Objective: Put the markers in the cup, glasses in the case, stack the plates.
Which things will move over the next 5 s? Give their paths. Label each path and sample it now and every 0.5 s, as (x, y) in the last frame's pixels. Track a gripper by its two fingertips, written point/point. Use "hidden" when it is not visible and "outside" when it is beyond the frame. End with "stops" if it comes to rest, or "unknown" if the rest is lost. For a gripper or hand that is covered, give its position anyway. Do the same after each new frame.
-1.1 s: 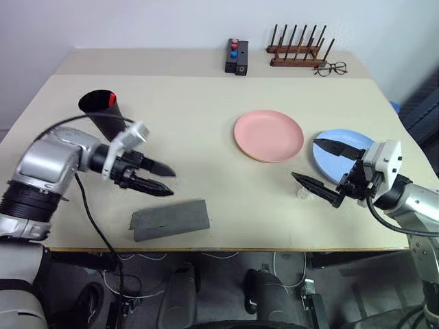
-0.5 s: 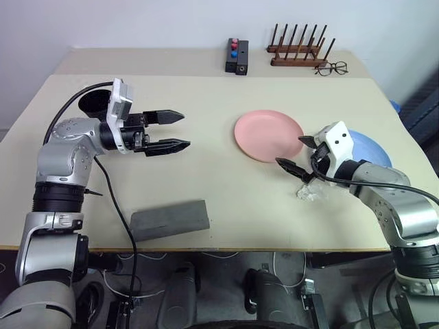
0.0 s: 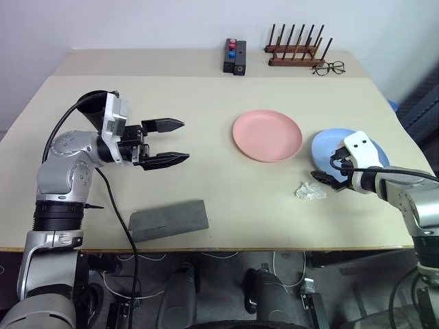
blue plate: (352, 158) (330, 140) (303, 118) (277, 116) (265, 133) stops
crumpled white tissue: (309, 191) (309, 191) (309, 191) (309, 191) (309, 191) (309, 191) (302, 186) (275, 106) (271, 135) (271, 142) (271, 142)
left gripper: (185, 124)/(190, 156) (182, 122)/(188, 153) (179, 119)/(186, 149) (173, 118)/(182, 146) (168, 117)/(179, 143) (178, 123)/(186, 151) (182, 126)/(189, 155) (180, 118)/(189, 147) (172, 119)/(184, 147) (165, 123)/(178, 151) (163, 128)/(175, 157)
right gripper: (331, 154)/(310, 172) (311, 144)/(295, 156) (289, 131)/(280, 138) (270, 127)/(262, 137) (267, 130)/(250, 153) (307, 167)/(291, 190) (307, 185)/(304, 191) (281, 108)/(276, 112) (291, 116)/(278, 132) (309, 119)/(293, 149) (307, 146)/(296, 182)

